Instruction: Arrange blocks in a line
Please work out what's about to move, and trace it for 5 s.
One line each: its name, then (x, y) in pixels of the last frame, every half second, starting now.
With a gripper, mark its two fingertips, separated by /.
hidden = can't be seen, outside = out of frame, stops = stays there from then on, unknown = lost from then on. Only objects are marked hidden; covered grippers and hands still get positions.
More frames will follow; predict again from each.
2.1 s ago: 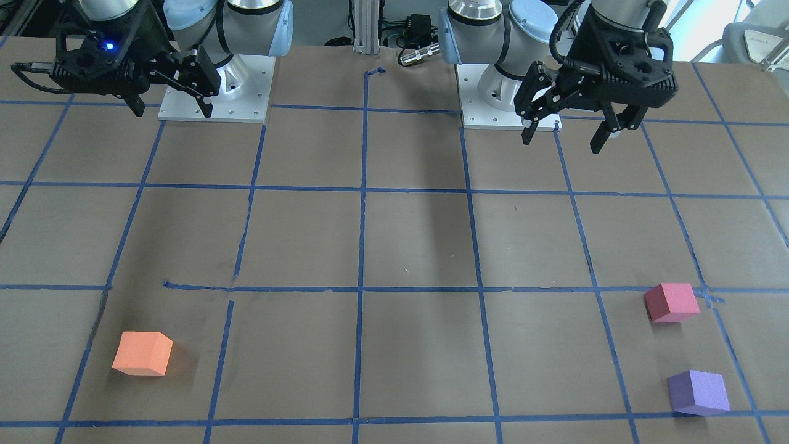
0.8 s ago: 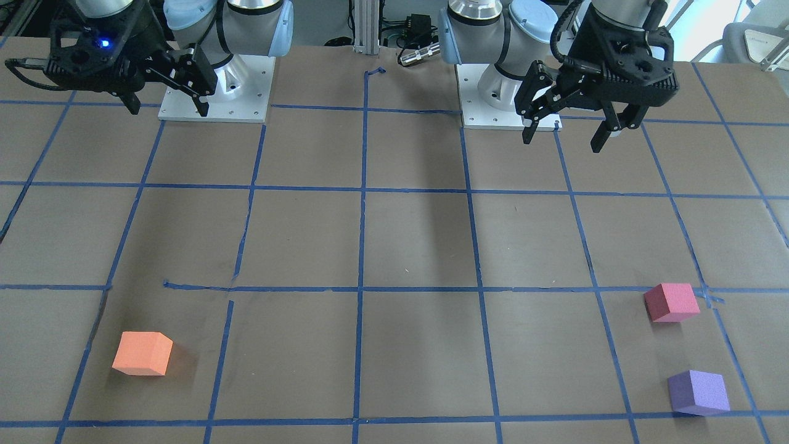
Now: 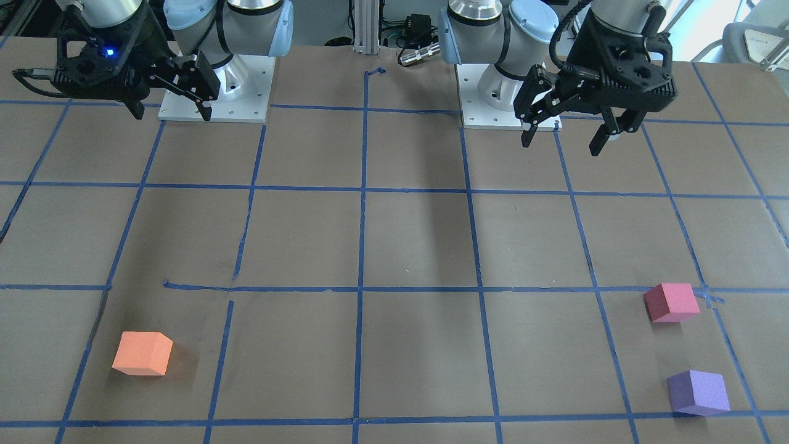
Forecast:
orange block: (143, 353) (143, 353) (143, 353) (143, 353) (143, 353) (143, 353) (143, 353) (143, 353) (156, 353) (208, 353) (261, 353)
robot's right gripper: (206, 116)/(143, 114) (206, 118)/(144, 116) (187, 158)/(125, 155) (160, 235)/(98, 236) (142, 306)/(82, 312) (147, 344)/(90, 350) (152, 351)/(97, 354) (161, 355)/(110, 354) (164, 357)/(120, 355) (162, 356)/(130, 352) (246, 356)/(214, 350)

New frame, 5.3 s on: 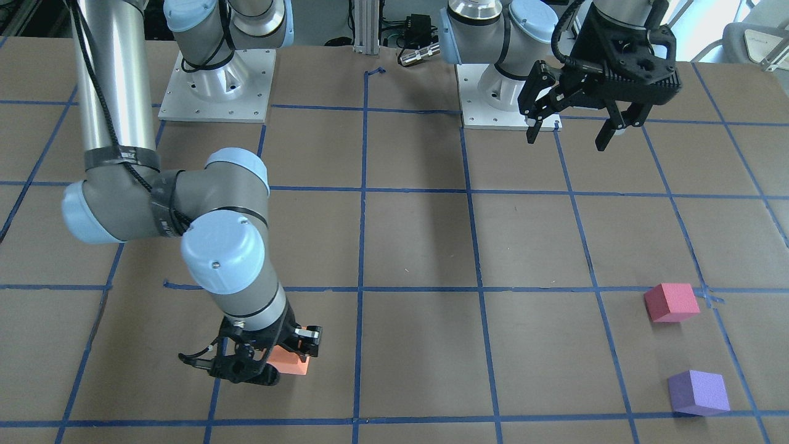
orange block: (288, 353) (328, 351) (367, 350) (388, 349) (391, 348) (392, 348) (392, 348) (392, 348) (392, 348) (392, 350) (435, 344)
robot's left gripper: (594, 148)/(532, 141) (601, 147)/(538, 143) (605, 144)/(542, 140) (612, 153)/(548, 151) (615, 165)/(551, 163) (595, 204)/(535, 205) (513, 276)/(455, 275) (443, 326)/(391, 327) (411, 352)/(362, 356) (408, 363)/(359, 369) (411, 364)/(376, 368)
robot's right gripper: (299, 355)/(268, 350) (371, 355)/(340, 355) (391, 352)/(361, 352) (410, 348)/(371, 348) (417, 342)/(367, 342) (360, 322)/(304, 318) (281, 284)/(219, 284) (227, 253)/(161, 255) (219, 224)/(153, 225) (224, 185)/(163, 185) (220, 172)/(158, 171)

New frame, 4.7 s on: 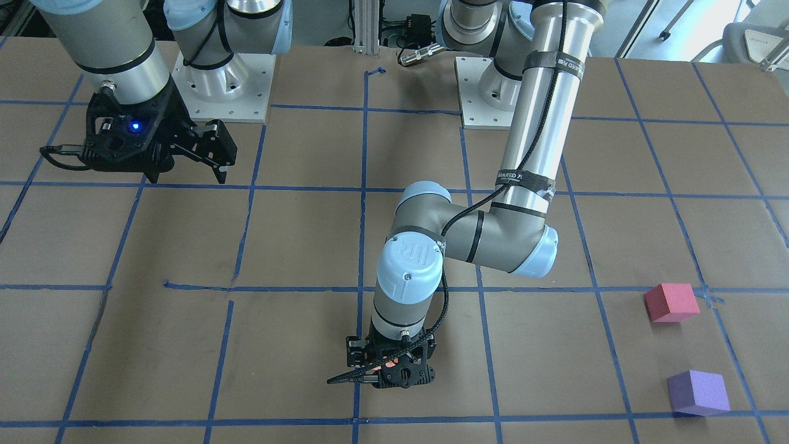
orange block: (392, 352) (466, 339) (541, 327) (614, 317) (685, 310) (710, 315) (700, 329) (691, 344) (686, 350) stops
robot's left gripper: (408, 364)/(362, 369) (413, 364)/(385, 367) (494, 353)/(464, 357) (643, 333)/(618, 335) (740, 328)/(715, 325) (758, 354)/(734, 351) (734, 364)/(713, 363) (711, 361)/(691, 362) (700, 366)/(680, 366) (722, 355)/(678, 350) (744, 265)/(693, 258)
robot's right gripper: (221, 179)/(159, 178) (219, 169)/(157, 167) (219, 164)/(157, 163) stops

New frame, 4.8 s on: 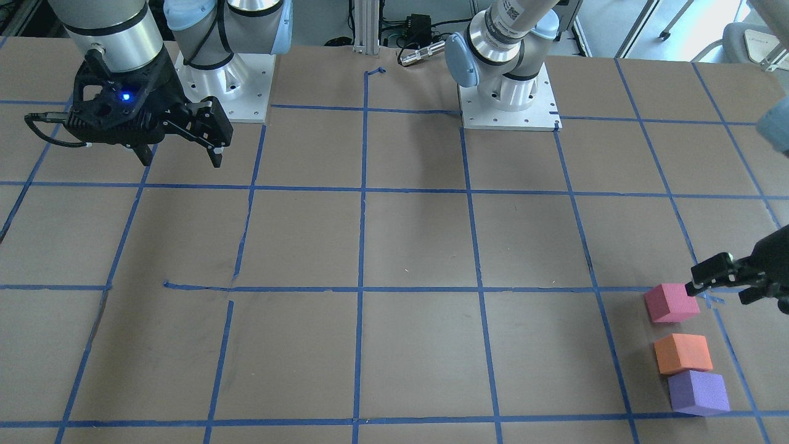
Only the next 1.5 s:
robot's left gripper: (736, 302)/(687, 295) (734, 186)/(679, 179) (619, 150)/(560, 153) (571, 147)/(508, 149)

